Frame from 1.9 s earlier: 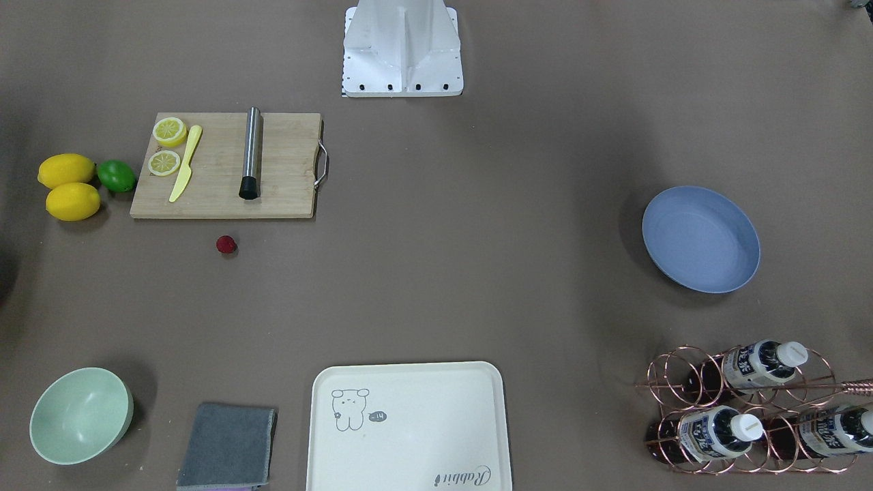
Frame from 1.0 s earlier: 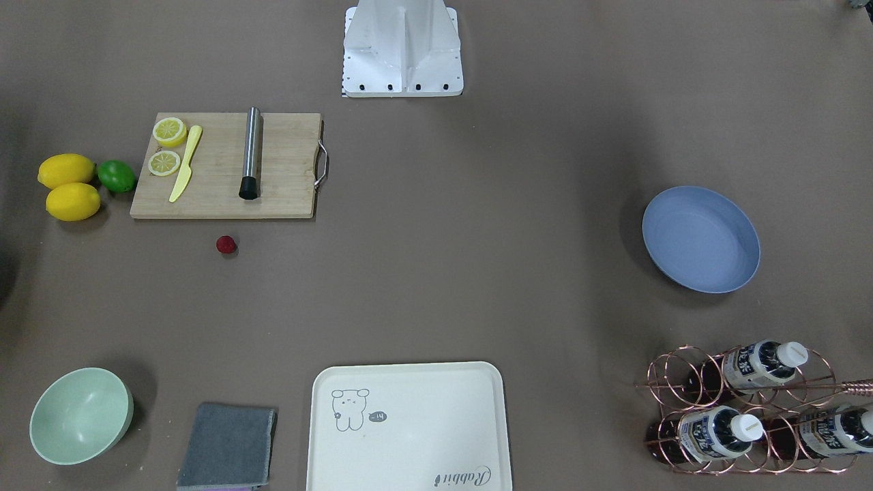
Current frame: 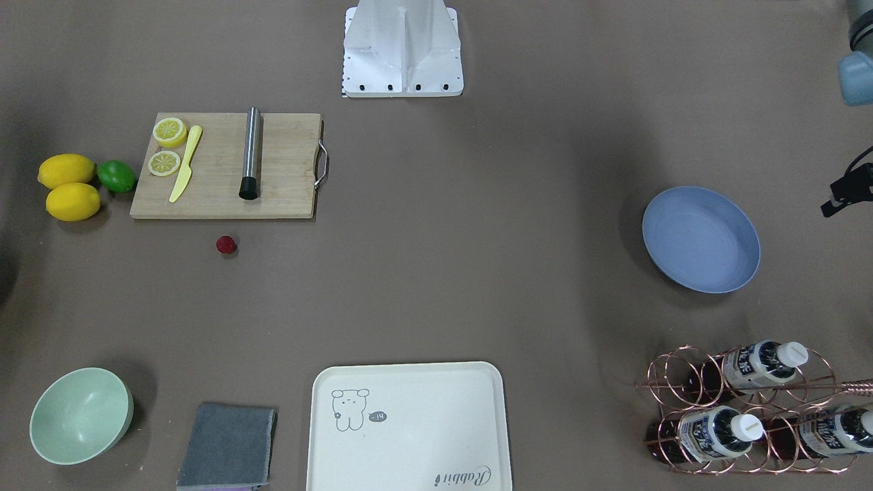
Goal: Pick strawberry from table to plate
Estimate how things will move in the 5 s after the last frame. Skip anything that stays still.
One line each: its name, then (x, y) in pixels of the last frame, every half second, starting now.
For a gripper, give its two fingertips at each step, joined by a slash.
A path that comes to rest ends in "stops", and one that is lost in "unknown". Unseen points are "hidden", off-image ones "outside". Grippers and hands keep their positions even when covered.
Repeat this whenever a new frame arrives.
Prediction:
blue plate: (701, 239) (701, 239) (701, 239) (695, 241) (685, 245) (674, 249) (596, 245) (498, 235) (428, 226) (421, 224) (413, 222)
robot's left gripper: outside/(824, 214) (807, 246)/(766, 239) (783, 251)/(750, 246) (772, 254)/(743, 250) (759, 251)/(749, 250) (737, 247)/(736, 247) (659, 235)/(658, 235) (539, 223)/(538, 223) (477, 210)/(476, 210) (467, 206)/(465, 206) (480, 203)/(453, 205)
robot's right gripper: outside outside outside outside outside outside (92, 237)/(39, 248) (187, 232)/(136, 241) (229, 228)/(181, 237) (236, 230)/(192, 238) (231, 233)/(205, 238)

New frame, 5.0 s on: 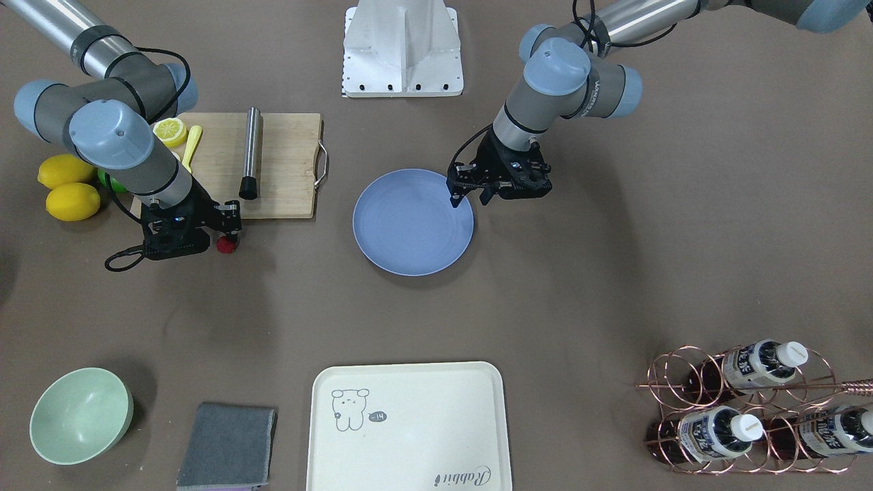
red strawberry: (226, 244) (231, 248) (267, 239) (335, 217) (382, 208) (426, 199) stops
robot's left gripper: (478, 204)/(454, 205) (482, 203)/(453, 205) (493, 206)/(464, 208) (568, 229)/(537, 229) (613, 238)/(580, 237) (614, 236)/(580, 234) (663, 226)/(627, 224) (833, 194)/(788, 188) outside outside outside
robot's right gripper: (232, 233)/(204, 238) (232, 240)/(216, 242) (262, 232)/(246, 236) (372, 188)/(356, 191) (417, 189)/(402, 190) (426, 191)/(393, 195) (325, 209)/(269, 214) (43, 233)/outside outside outside outside

